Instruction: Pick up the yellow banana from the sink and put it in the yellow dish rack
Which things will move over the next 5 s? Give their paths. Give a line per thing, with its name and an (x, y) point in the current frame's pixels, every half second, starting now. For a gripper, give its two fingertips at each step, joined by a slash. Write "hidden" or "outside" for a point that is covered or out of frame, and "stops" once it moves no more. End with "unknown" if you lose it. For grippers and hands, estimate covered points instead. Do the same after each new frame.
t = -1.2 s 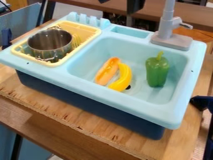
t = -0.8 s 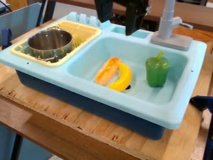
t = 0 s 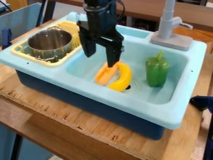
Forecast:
yellow banana: (122, 78) (122, 78) (122, 78) (122, 78) (122, 78) (117, 69) (109, 52) (100, 36) (86, 22) (83, 21) (85, 26)
black robot gripper: (89, 57)/(111, 67) (104, 60)/(127, 68) (111, 65)/(133, 73) (110, 70)/(133, 78) (110, 78)/(133, 86) (107, 72)/(128, 79) (101, 56)/(120, 62) (94, 39)/(112, 45) (81, 27)/(97, 27) (78, 27)/(93, 23) (80, 33)/(94, 28)

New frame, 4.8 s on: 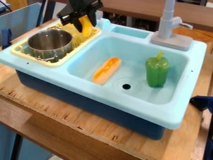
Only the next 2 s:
yellow banana: (85, 25) (83, 28) (79, 32) (75, 35) (74, 36)
black robot gripper: (81, 32)/(95, 26) (80, 32)/(95, 27) (86, 17)/(104, 16) (91, 3)/(113, 5) (98, 22)/(123, 31)

